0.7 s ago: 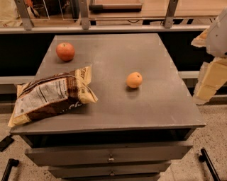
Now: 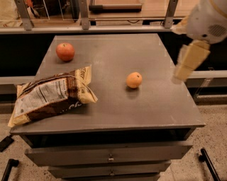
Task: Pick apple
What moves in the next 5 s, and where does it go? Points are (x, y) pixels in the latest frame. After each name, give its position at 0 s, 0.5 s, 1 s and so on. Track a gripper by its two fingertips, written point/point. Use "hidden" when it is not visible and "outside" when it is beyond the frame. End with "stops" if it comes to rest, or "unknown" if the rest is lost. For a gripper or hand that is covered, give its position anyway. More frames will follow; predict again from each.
robot gripper: (176, 81)/(173, 30) (148, 63)/(146, 19) (119, 45)/(119, 8) (99, 34)/(101, 0) (94, 41)/(98, 1) (80, 44)/(86, 10) (73, 48)/(80, 17) (69, 51)/(76, 23) (62, 55)/(69, 29) (57, 59)/(65, 33) (61, 61)/(69, 35)

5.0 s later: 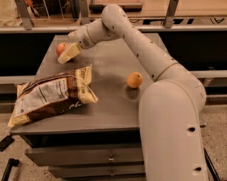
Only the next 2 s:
red apple: (66, 52) (65, 52) (63, 53) (63, 50) (66, 39)
robot gripper: (61, 61)/(69, 35) (59, 59)/(64, 40) (57, 57)/(61, 42) (57, 53)/(60, 39) (60, 43)/(63, 28)

